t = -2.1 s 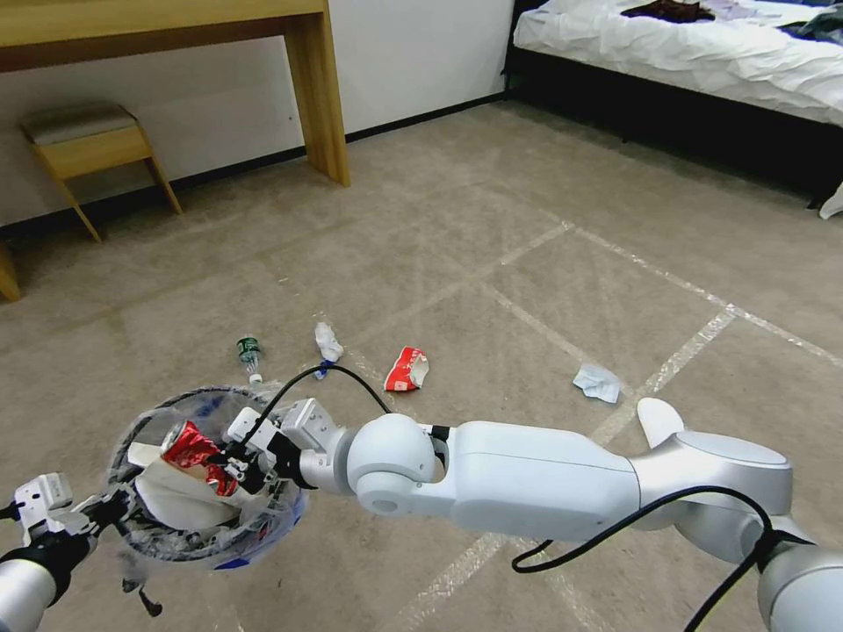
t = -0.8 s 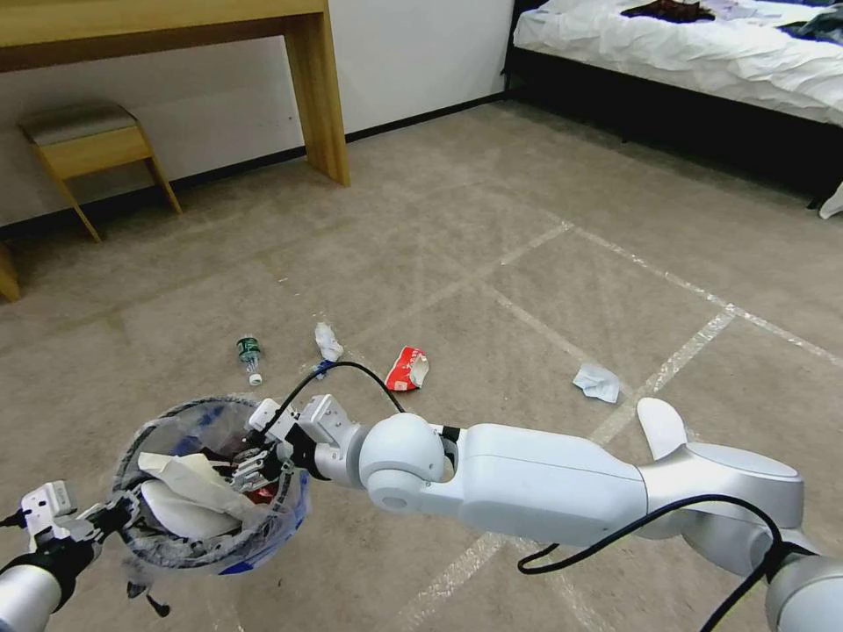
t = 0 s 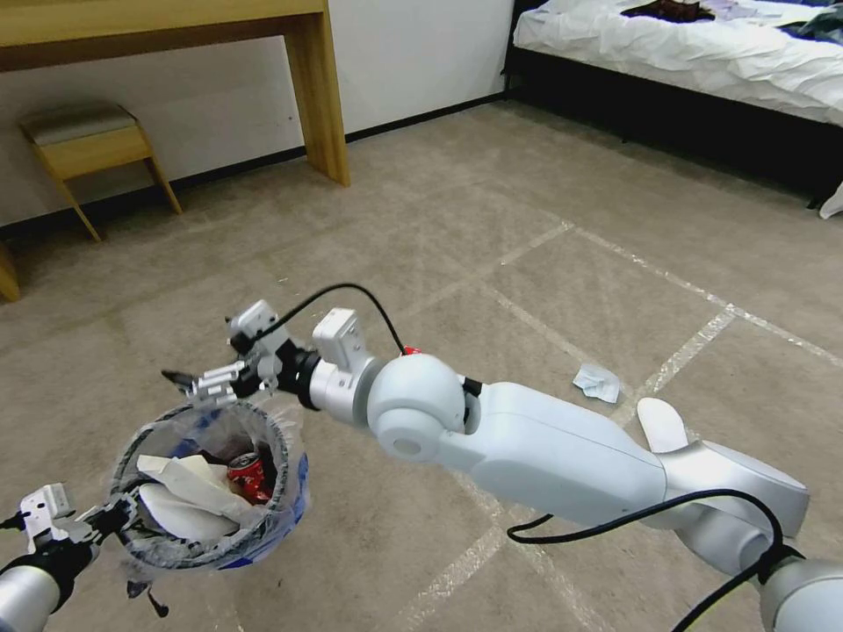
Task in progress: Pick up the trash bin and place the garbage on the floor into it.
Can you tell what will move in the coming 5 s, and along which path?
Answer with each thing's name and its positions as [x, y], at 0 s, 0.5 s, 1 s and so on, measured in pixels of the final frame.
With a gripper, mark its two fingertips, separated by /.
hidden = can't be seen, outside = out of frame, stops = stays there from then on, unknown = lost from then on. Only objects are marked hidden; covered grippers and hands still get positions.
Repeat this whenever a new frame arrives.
red and white paper container: [407, 370] [407, 370] [407, 370] [408, 370] [409, 370] [413, 370] [432, 370] [461, 372] [494, 377] [523, 383] [530, 384]
crumpled clear plastic: [277, 425] [277, 425] [277, 425] hidden hidden hidden [306, 425] [324, 421] [355, 415] [381, 410] [387, 409]
robot's left gripper: [144, 481]/[145, 480] [138, 483]/[139, 482] [131, 487]/[132, 486] [139, 481]/[140, 480] [138, 477]/[139, 476] [138, 472]/[138, 471] [136, 478]/[137, 477] [135, 480]/[135, 480] [132, 483]/[133, 482] [130, 484]/[131, 483] [125, 486]/[126, 485]
robot's right gripper: [233, 322]/[170, 374] [313, 176]/[247, 186] [603, 125]/[543, 127] [706, 200]/[640, 195] [700, 237]/[631, 233] [732, 269]/[656, 261] [720, 277]/[647, 270] [712, 276]/[640, 269] [703, 277]/[632, 271] stops

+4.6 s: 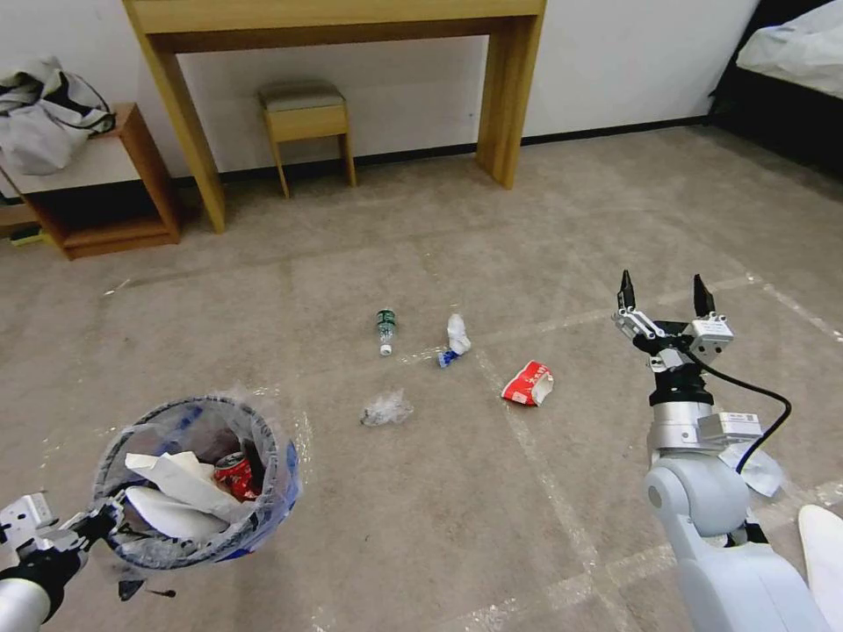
crushed red can: [236, 478] [232, 480] [230, 481] [230, 482] [230, 483] [230, 483] [230, 484] [229, 486] [228, 488] stops
red and white paper container: [528, 384] [530, 384] [533, 393] [539, 415] [545, 437] [548, 448] stops
crumpled clear plastic: [386, 409] [388, 409] [388, 418] [387, 443] [386, 468] [386, 479] stops
robot's left gripper: [129, 484]/[130, 483] [124, 486]/[125, 485] [122, 486]/[123, 486] [123, 488]/[124, 488] [123, 488]/[124, 487] [123, 488]/[124, 487] [123, 488]/[124, 487] [122, 493]/[123, 492] [123, 490]/[124, 489] [122, 493]/[123, 492] [120, 500]/[121, 500]
robot's right gripper: [701, 279]/[630, 273] [695, 279]/[625, 275] [692, 281]/[622, 279] [686, 286]/[616, 284] [687, 287]/[616, 285] [686, 286]/[616, 284] [686, 287]/[616, 285] [674, 286]/[606, 286] [676, 295]/[609, 293] [645, 382]/[587, 367] [581, 447]/[536, 424]

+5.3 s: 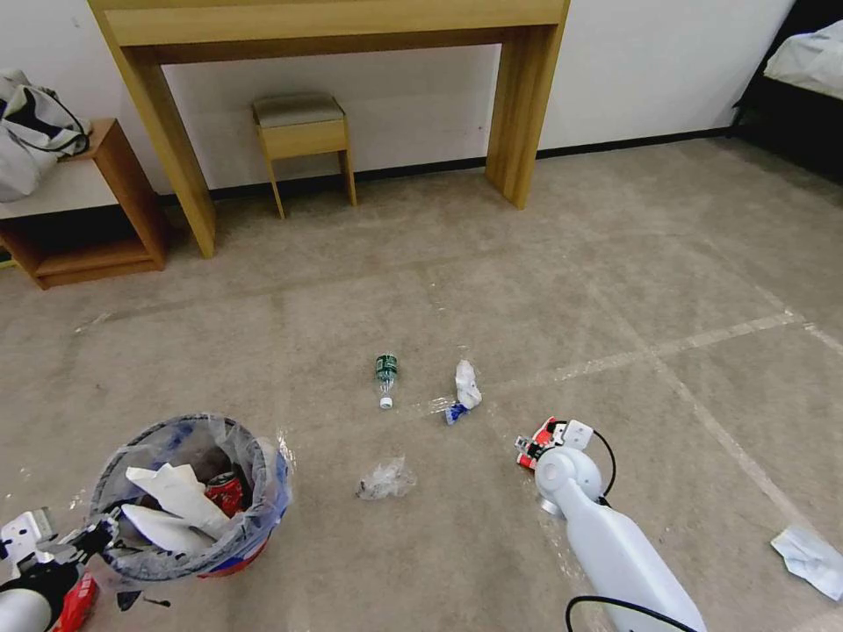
plastic-lined trash bin: [191, 498] [186, 503] [184, 504] [186, 508] [190, 504] [191, 499] [204, 470] [245, 442] [261, 443] [273, 444] [275, 445]
crushed red can: [227, 496] [221, 502] [223, 503] [221, 507] [227, 503] [229, 498] [242, 471] [281, 446] [294, 449] [305, 450] [307, 449]
red and white paper container: [548, 448] [548, 448] [548, 448] [543, 445] [547, 446] [553, 428] [574, 359] [566, 324] [534, 289] [483, 256] [320, 317]
robot's left gripper: [122, 502]/[123, 501] [116, 509]/[117, 508] [117, 509]/[118, 509] [115, 514]/[116, 513] [121, 508]/[122, 508] [123, 501]/[124, 500] [139, 468]/[140, 467] [185, 436]/[186, 435] [208, 432]/[209, 431] [217, 433]/[217, 433] [217, 432]/[218, 432]
robot's right gripper: [568, 462]/[526, 439] [568, 455]/[528, 433] [567, 453]/[532, 434] [561, 452]/[543, 443] [558, 453]/[557, 453] [566, 424]/[566, 424] [586, 367]/[586, 367] [581, 330]/[580, 330] [566, 299]/[566, 299] [499, 261]/[499, 261] [351, 304]/[351, 304]

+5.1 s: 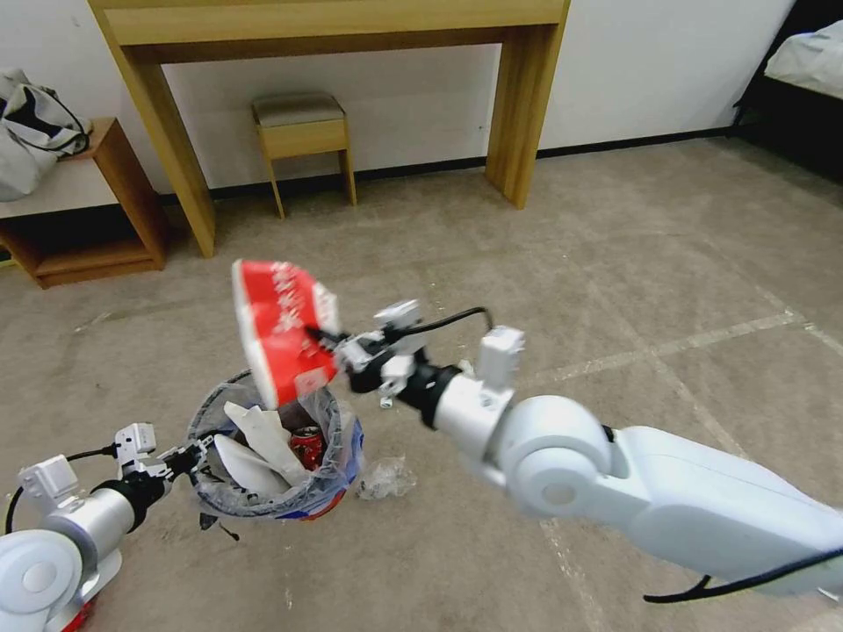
plastic-lined trash bin: [275, 445] [267, 437] [262, 433] [260, 432] [264, 437] [266, 441] [267, 440] [266, 437] [263, 437] [259, 438] [250, 442]
red and white paper container: [286, 333] [250, 402] [253, 421] [258, 434] [269, 436] [277, 437] [280, 440] [278, 444] [276, 445] [272, 445] [266, 447]
robot's left gripper: [218, 432]/[219, 431] [207, 426]/[207, 426] [202, 421]/[203, 421] [207, 423]/[208, 422] [209, 423]/[210, 422] [209, 424]/[210, 424] [209, 424]/[209, 423] [213, 423]/[213, 423] [211, 427]/[211, 427] [204, 431]/[205, 430] [190, 436]/[191, 436]
robot's right gripper: [320, 323]/[320, 323] [278, 391]/[278, 392] [287, 411]/[287, 411] [272, 425]/[271, 425] [273, 428]/[273, 428] [304, 429]/[304, 430] [307, 422]/[295, 433] [297, 414]/[259, 447] [287, 402]/[229, 452] [291, 384]/[228, 434] [359, 306]/[297, 337]

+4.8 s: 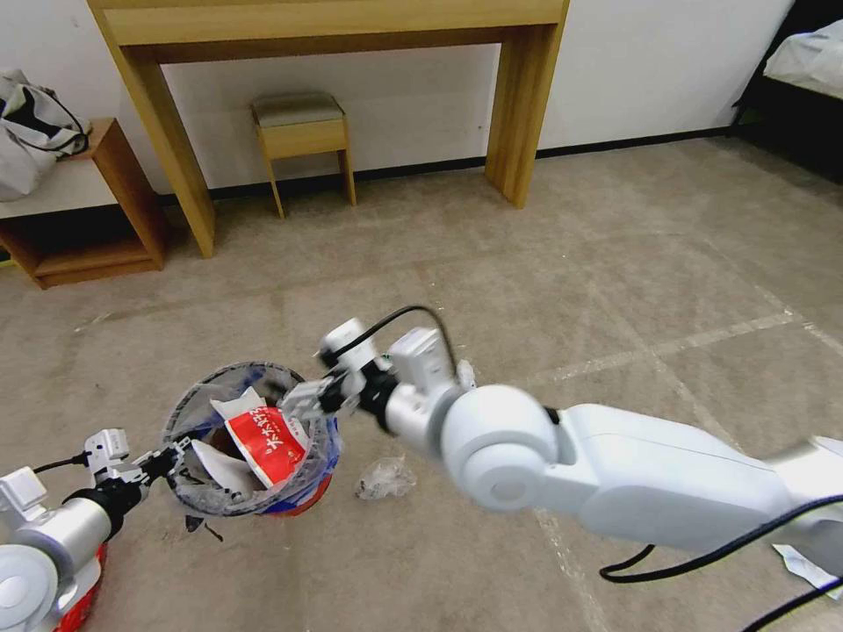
plastic-lined trash bin: [252, 440] [248, 445] [242, 445] [239, 446] [236, 446] [228, 445] [220, 446] stops
robot's left gripper: [195, 433]/[196, 432] [191, 438]/[191, 437] [184, 437]/[185, 437] [175, 439]/[176, 439] [174, 440]/[175, 439] [168, 439]/[169, 438] [159, 443]/[160, 442] stops
robot's right gripper: [331, 344]/[268, 384] [376, 296]/[314, 323] [456, 248]/[399, 255] [574, 225]/[517, 230] [686, 269]/[617, 270] [683, 284]/[613, 286] [663, 284]/[595, 287] [550, 274]/[492, 295] [471, 363]/[439, 410] [434, 412]/[417, 465] [435, 428]/[421, 479]

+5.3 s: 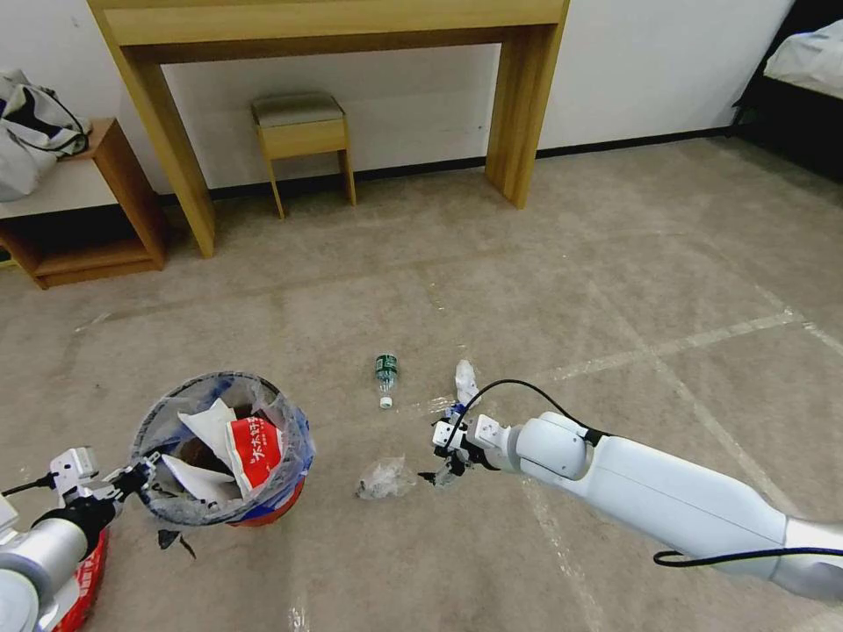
robot's right gripper: [435, 425]/[420, 473] [424, 427]/[410, 474] [417, 447]/[402, 491] [407, 450]/[393, 492] [392, 456]/[377, 498] [388, 467]/[374, 507] [396, 474]/[384, 506] [404, 468]/[393, 497] [402, 459]/[390, 488] [395, 469]/[391, 480] [395, 478]/[395, 478]

